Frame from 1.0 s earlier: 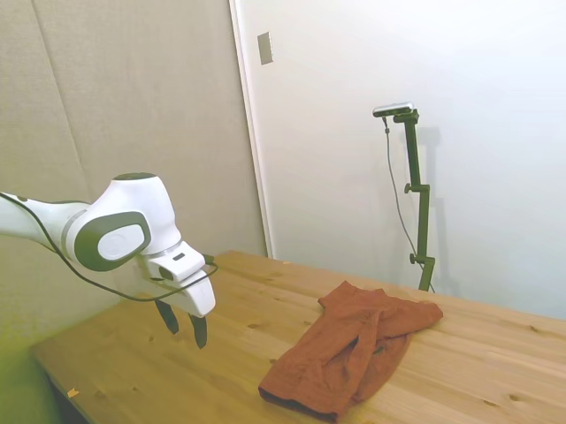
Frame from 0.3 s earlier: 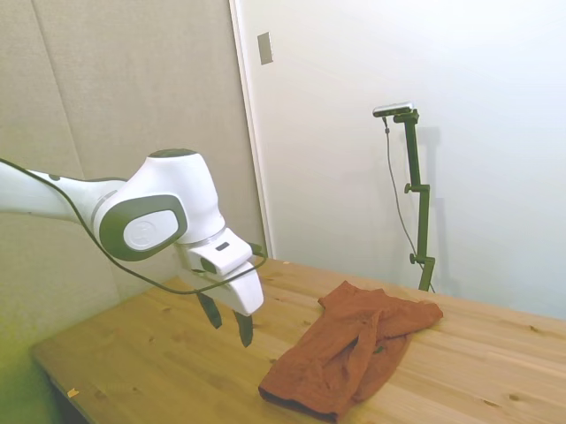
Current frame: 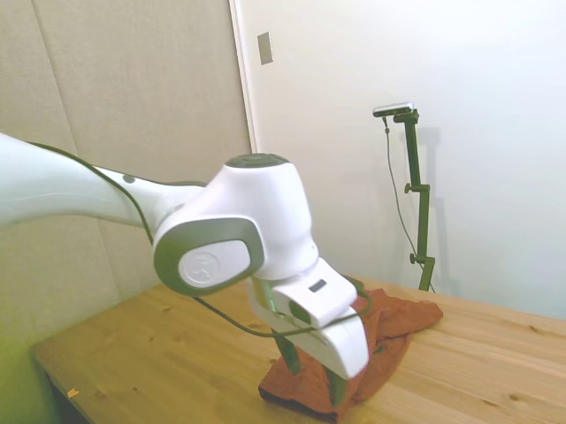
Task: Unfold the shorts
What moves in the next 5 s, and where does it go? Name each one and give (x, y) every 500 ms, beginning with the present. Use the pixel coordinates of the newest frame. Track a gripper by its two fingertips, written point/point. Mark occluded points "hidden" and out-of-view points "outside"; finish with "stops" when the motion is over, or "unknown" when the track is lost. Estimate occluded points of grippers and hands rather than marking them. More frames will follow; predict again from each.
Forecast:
rust-orange shorts: (347, 347) (347, 347) (347, 347) (347, 347) (346, 347) (345, 347) (344, 346) (339, 346) (327, 347) stops
gripper: (341, 406)/(303, 375) (384, 419)/(345, 380) (361, 422)/(326, 382) (351, 416)/(317, 377) (344, 413)/(310, 377) (336, 408)/(318, 389) (331, 398)/(326, 393) (293, 334)/(293, 334) (242, 328)/(242, 328) (230, 321)/(220, 316) (313, 298)/(290, 288)

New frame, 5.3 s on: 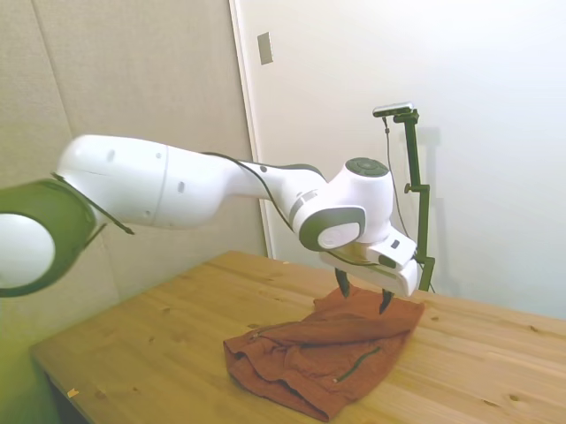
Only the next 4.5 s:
rust-orange shorts: (325, 350) (325, 350) (325, 350) (325, 350) (325, 349) (326, 349) (329, 344) (323, 342) (318, 340) (317, 342)
gripper: (390, 311)/(359, 295) (416, 321)/(393, 301) (409, 336)/(389, 313) (406, 336)/(389, 315) (402, 331)/(392, 320) (387, 320)/(385, 318) (344, 267)/(344, 267) (303, 263)/(303, 263) (292, 256)/(291, 256) (297, 243)/(286, 239)

